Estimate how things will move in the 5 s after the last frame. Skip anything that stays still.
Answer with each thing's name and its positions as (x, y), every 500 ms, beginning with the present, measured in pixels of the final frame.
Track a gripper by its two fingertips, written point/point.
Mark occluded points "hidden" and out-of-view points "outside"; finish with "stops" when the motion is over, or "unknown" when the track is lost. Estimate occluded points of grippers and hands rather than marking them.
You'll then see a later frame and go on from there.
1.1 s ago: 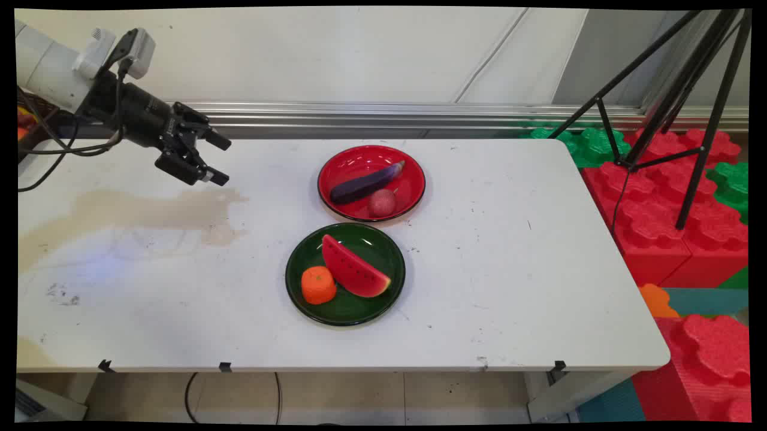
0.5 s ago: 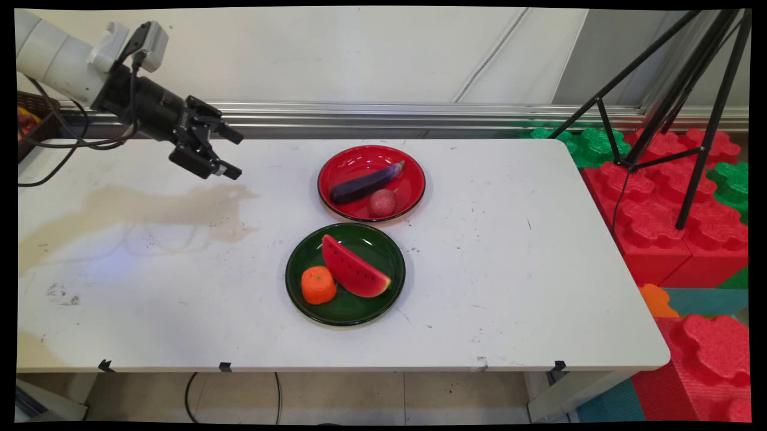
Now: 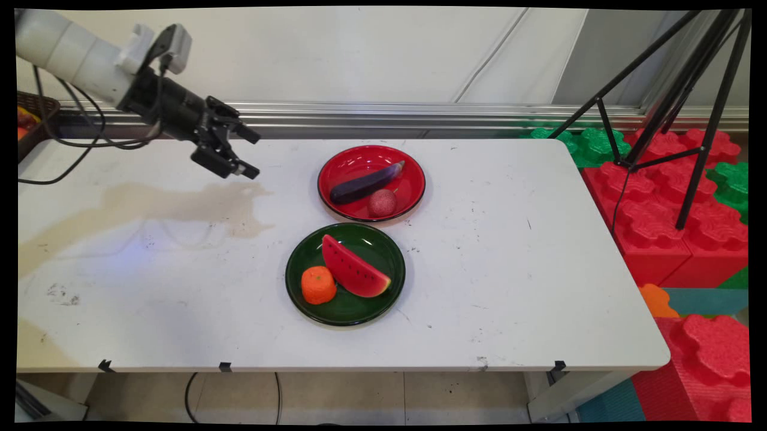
purple eggplant: (366, 184) (366, 184) (366, 184) (366, 184) (366, 184) (366, 184) (368, 184) (369, 182) (368, 174) (361, 160) (341, 153)
robot gripper: (256, 174)/(258, 139) (281, 175)/(281, 141) (308, 181)/(307, 147) (326, 189)/(325, 157) (338, 195)/(338, 165) (345, 196)/(348, 169) (351, 193)/(354, 174) (354, 188)/(356, 176) (351, 180)/(354, 168) (343, 167)/(345, 154) (320, 159)/(323, 146)

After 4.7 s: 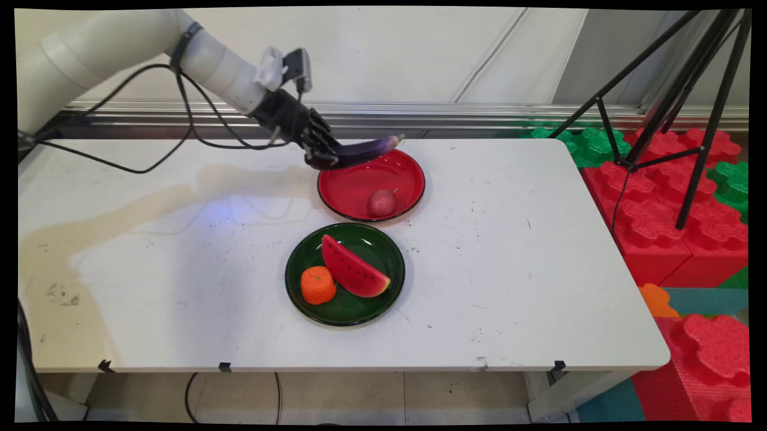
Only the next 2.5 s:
purple eggplant: (356, 153) (327, 152) (295, 161) (267, 181) (255, 202) (253, 213)
robot gripper: (337, 160)/(339, 147) (306, 158)/(308, 145) (271, 166)/(274, 152) (243, 186)/(247, 171) (232, 207)/(236, 190) (232, 221)/(241, 195)

